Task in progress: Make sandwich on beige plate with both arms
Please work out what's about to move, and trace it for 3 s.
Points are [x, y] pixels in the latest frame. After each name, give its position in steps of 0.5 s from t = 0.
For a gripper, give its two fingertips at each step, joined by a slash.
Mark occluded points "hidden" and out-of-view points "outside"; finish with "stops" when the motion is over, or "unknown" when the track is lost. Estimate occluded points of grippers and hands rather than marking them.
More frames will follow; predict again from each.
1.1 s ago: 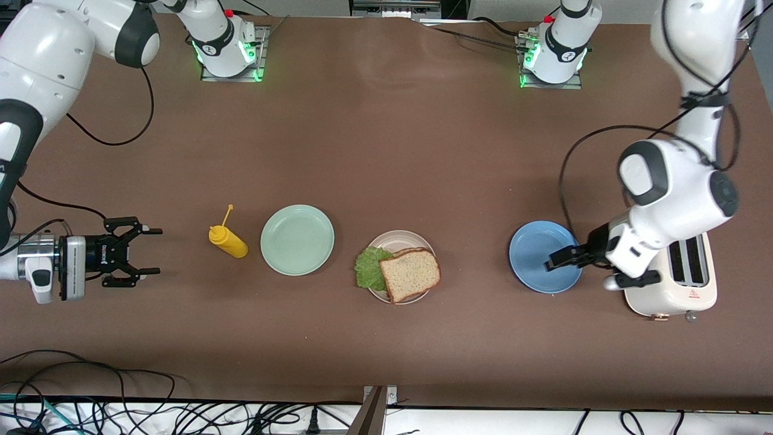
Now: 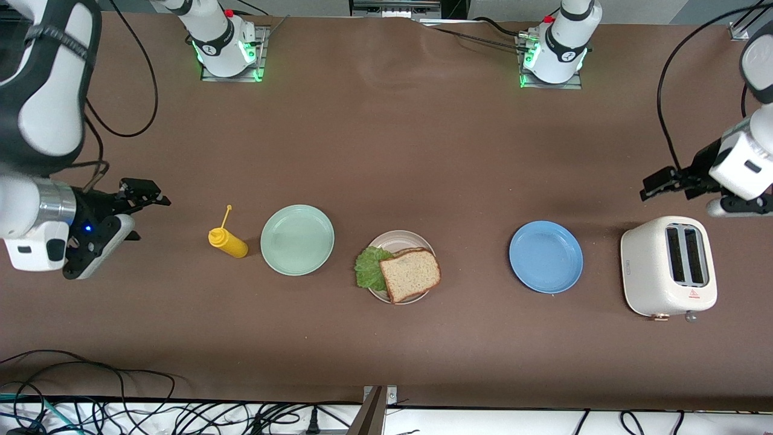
robot's left gripper: [643, 197]/[684, 196] [658, 151]/[703, 152] [670, 129]/[721, 132] [651, 129]/[702, 135] [647, 132]/[697, 137] [656, 133]/[709, 137] [657, 133]/[709, 137]
robot's right gripper: [141, 235]/[168, 203] [116, 205]/[156, 190] [106, 168]/[149, 168] [78, 143]/[123, 145] [82, 152]/[126, 153] [76, 160]/[121, 161] [71, 159]/[117, 160]

